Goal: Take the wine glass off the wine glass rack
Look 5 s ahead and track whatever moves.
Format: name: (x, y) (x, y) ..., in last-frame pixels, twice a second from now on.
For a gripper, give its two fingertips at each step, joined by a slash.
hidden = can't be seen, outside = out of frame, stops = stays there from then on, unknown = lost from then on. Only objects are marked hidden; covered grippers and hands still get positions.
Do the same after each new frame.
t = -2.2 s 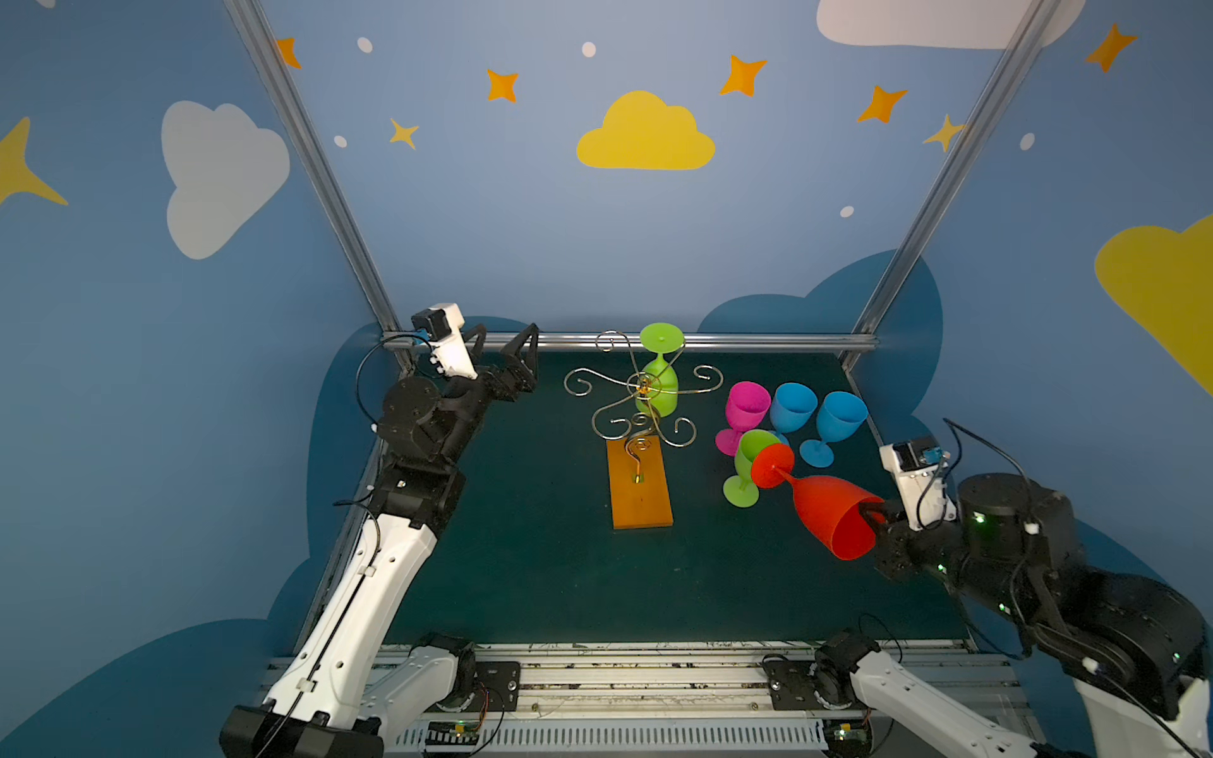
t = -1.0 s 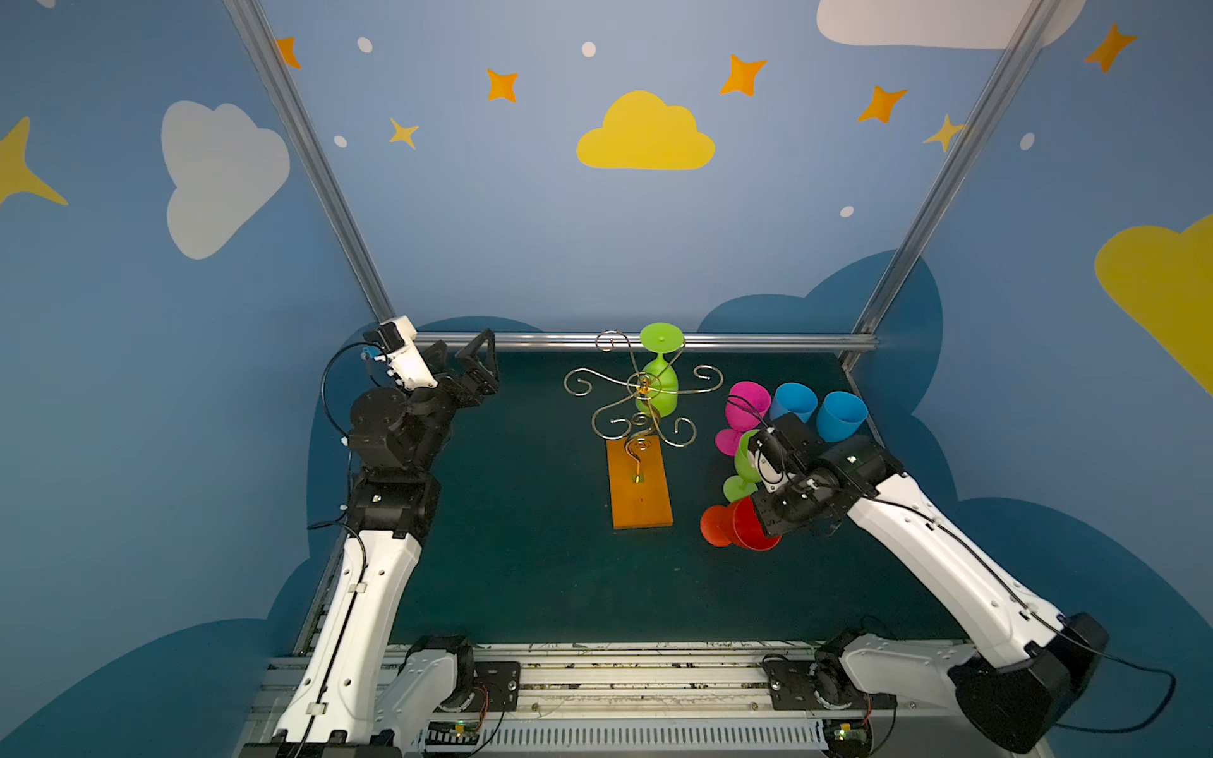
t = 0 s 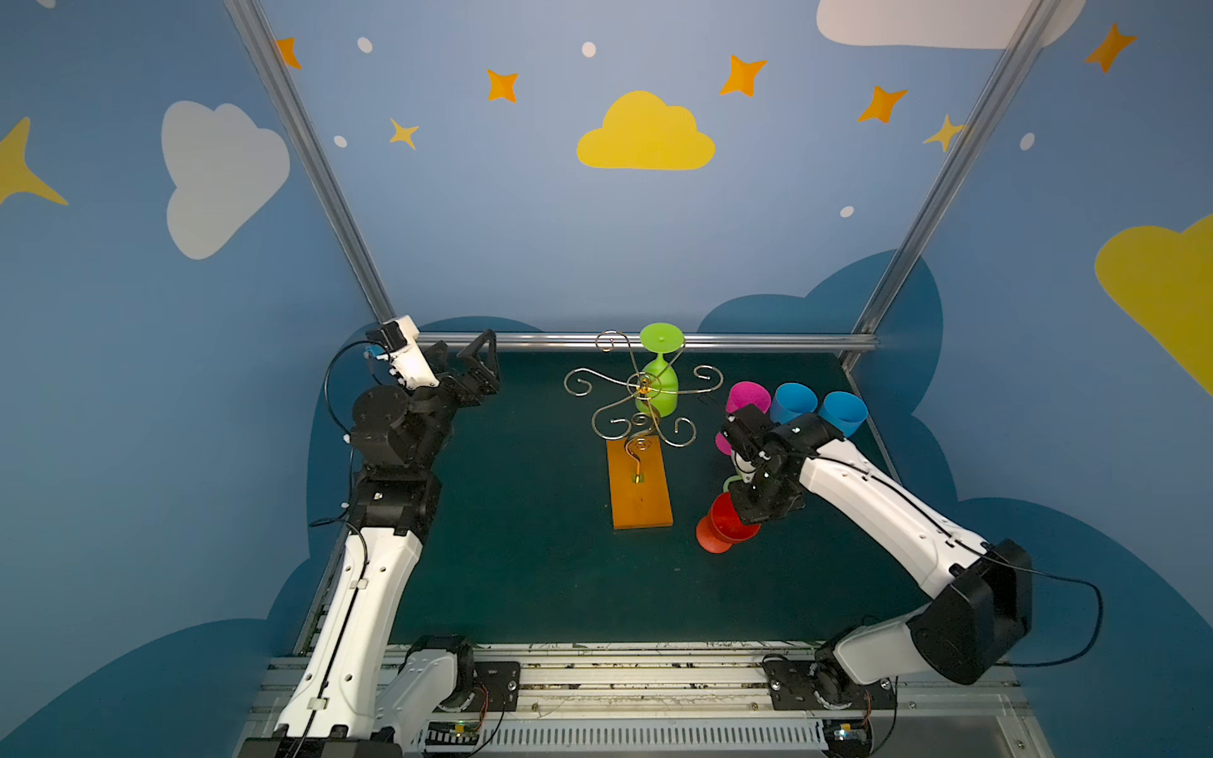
green wine glass: (658, 371) (658, 371) (658, 371) (658, 371) (658, 371) (658, 371) (658, 371) (661, 367) (665, 361) (674, 349) (682, 346)
robot's left gripper: (445, 343)/(489, 333) (446, 344)/(490, 334) (506, 302)/(534, 295) (586, 303)/(606, 297) (581, 304)/(604, 298) (512, 312)/(545, 312) (485, 354)/(522, 352) (481, 363)/(518, 359) stops
robot's right gripper: (752, 517)/(755, 517) (740, 503)/(759, 499) (769, 477)/(804, 473) (776, 481)/(811, 476) (774, 419)/(804, 419) (727, 329)/(744, 333) (681, 328)/(697, 331) (664, 336)/(679, 338) (670, 331)/(677, 332) (681, 323)/(681, 323) (686, 328)/(686, 328)

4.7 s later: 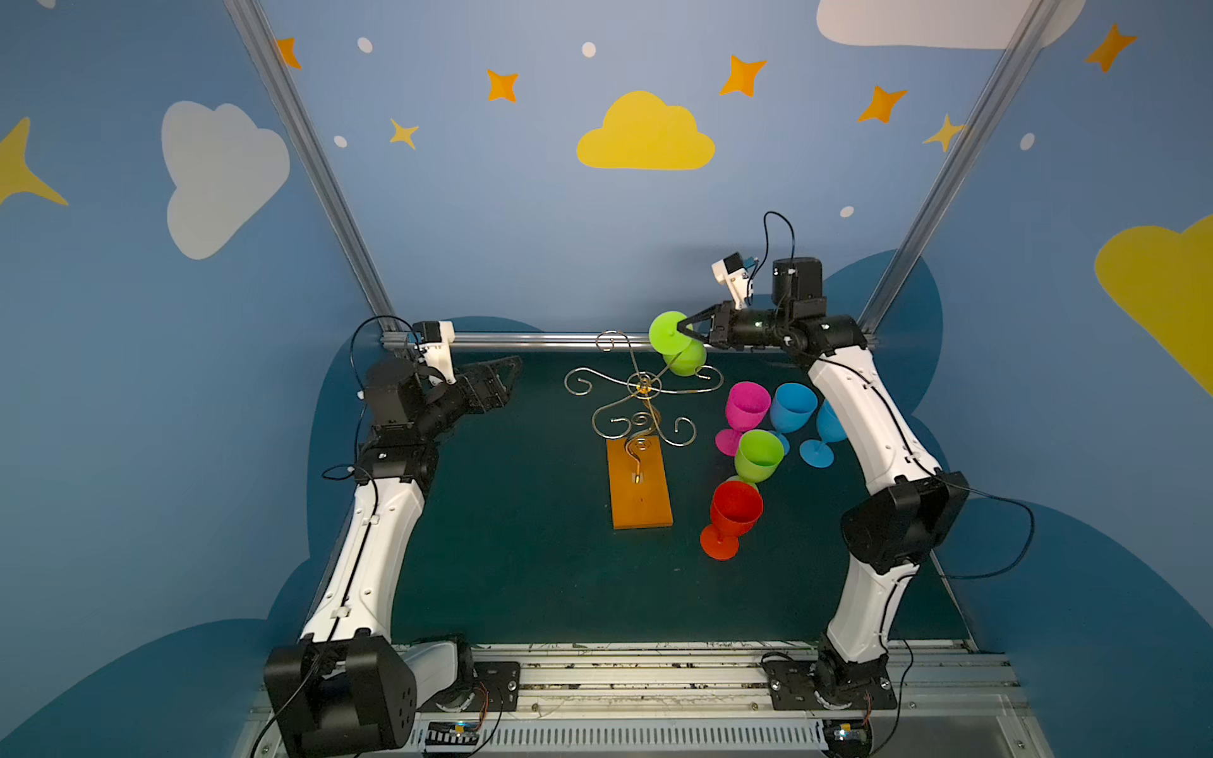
green wine glass: (679, 343) (684, 349) (681, 352) (669, 353) (654, 354) (646, 332) (701, 301) (702, 319) (703, 337) (694, 340) (680, 326)
robot's left gripper: (481, 364)/(517, 360) (481, 365)/(517, 360) (481, 364)/(516, 359) (481, 363)/(516, 359) (481, 365)/(516, 360) (481, 363)/(516, 358) (496, 331)/(517, 328) (609, 318)/(618, 325) (673, 336)/(679, 346) (689, 347)/(690, 350) (660, 316)/(660, 316)
robot's right gripper: (680, 325)/(680, 325) (690, 328)/(690, 328) (689, 330)/(689, 330) (676, 340)/(676, 340) (658, 337)/(658, 337) (651, 313)/(651, 313) (705, 284)/(705, 284) (747, 297)/(747, 297) (716, 335)/(716, 335) (704, 342)/(704, 342) (731, 367)/(754, 348)

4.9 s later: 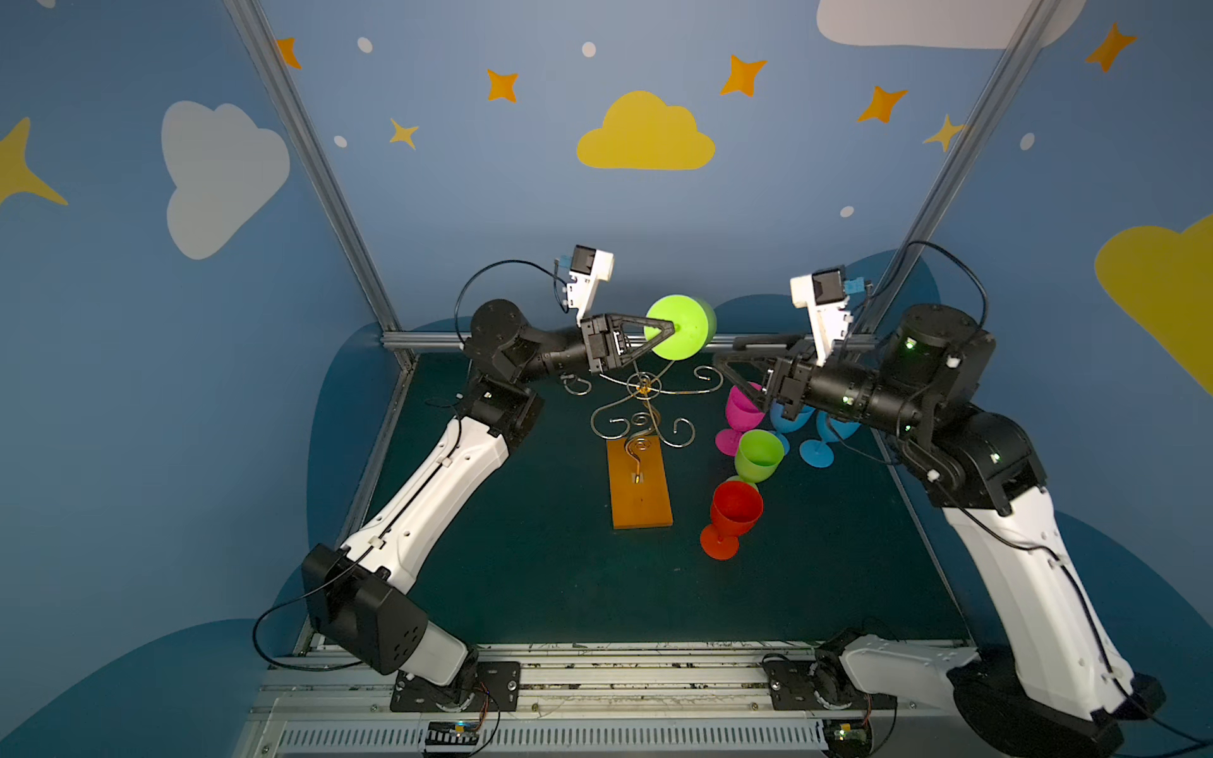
green wine glass: (680, 326) (677, 328) (679, 327) (680, 325) (682, 324) (692, 339) (701, 354) (696, 365) (691, 365) (684, 358) (686, 368)
robot's left gripper: (671, 327)/(671, 327) (660, 317)/(660, 316) (662, 319)/(662, 319) (662, 321)/(662, 321) (657, 321)/(656, 315) (628, 310)/(652, 336) (641, 305)/(665, 341) (656, 322)/(664, 336) (638, 330)/(638, 330) (617, 331)/(617, 331) (620, 341)/(620, 341)
robot's right gripper: (717, 358)/(734, 344) (725, 384)/(760, 346) (684, 373)/(713, 327) (664, 357)/(692, 312) (672, 351)/(691, 324) (714, 359)/(742, 332) (694, 389)/(721, 365) (681, 396)/(708, 372) (678, 397)/(713, 366) (731, 389)/(758, 357) (738, 371)/(759, 355)

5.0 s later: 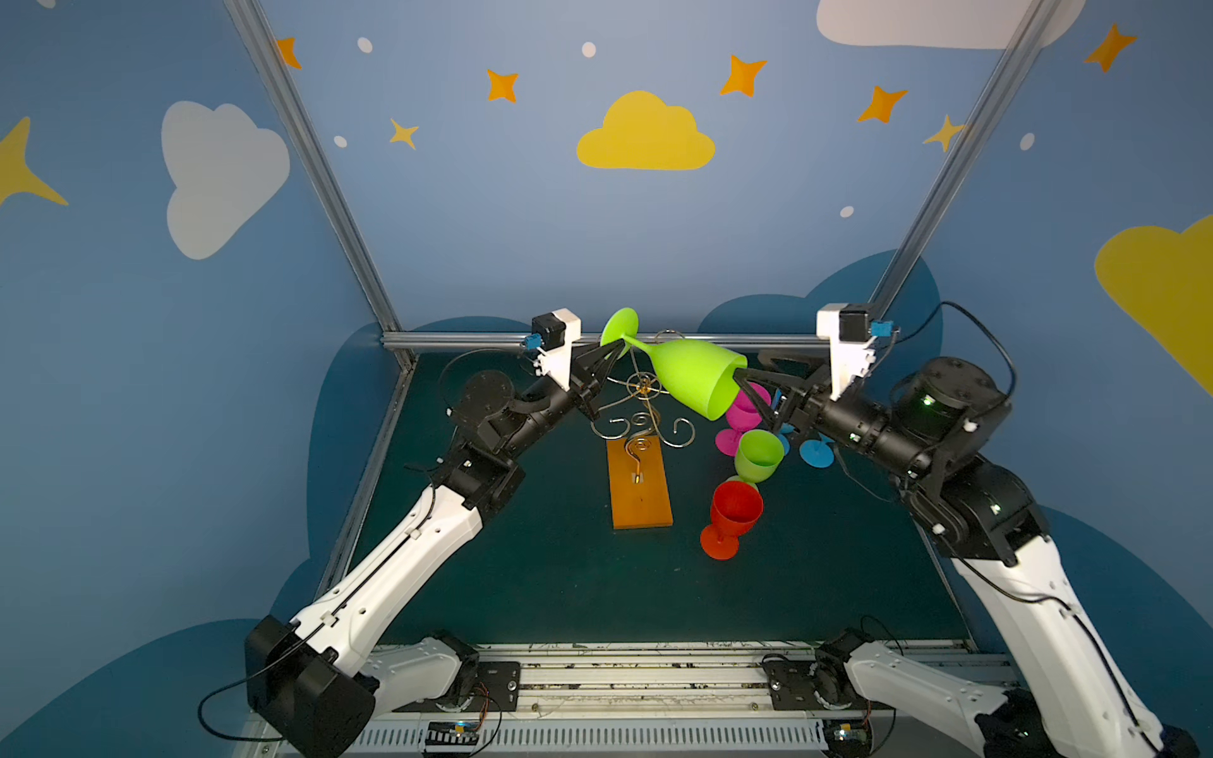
green wine glass: (686, 368) (690, 364) (705, 396) (675, 532) (683, 550) (678, 556) (669, 551) stops
robot's left gripper: (620, 341)/(620, 341) (607, 331)/(631, 350) (490, 346)/(541, 352) (436, 374)/(483, 363) (435, 377)/(482, 367) (434, 377)/(482, 367) (433, 377)/(481, 367) (432, 378)/(481, 368) (433, 381)/(482, 371) (456, 414)/(505, 410) (469, 453)/(517, 453)
robot's right gripper: (738, 371)/(759, 355) (728, 361)/(728, 361) (743, 389)/(743, 389) (707, 511)/(707, 511) (720, 544)/(720, 544) (700, 544)/(700, 543) (687, 546)/(694, 540) (672, 538)/(700, 518) (707, 516)/(746, 490) (781, 461)/(826, 462) (791, 472)/(833, 478)

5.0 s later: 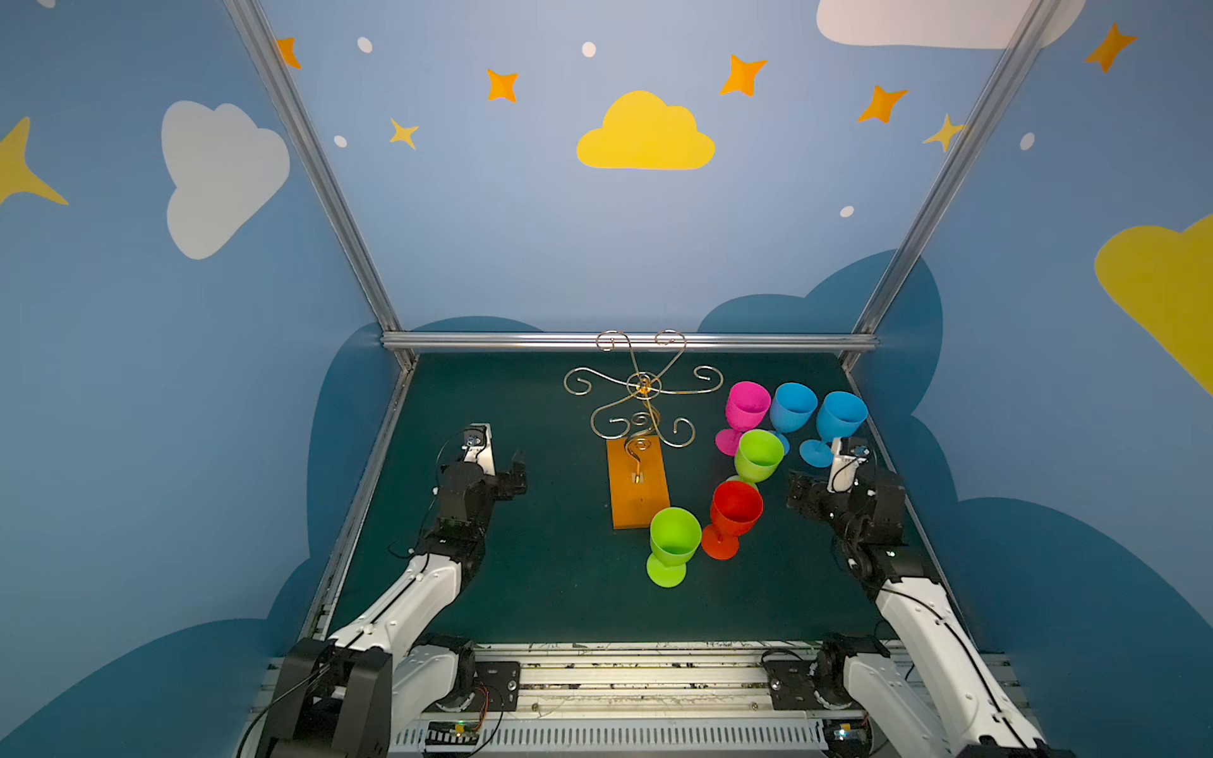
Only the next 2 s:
robot's right gripper: (791, 471)/(833, 478) (785, 473)/(827, 477) (777, 468)/(817, 471) stops

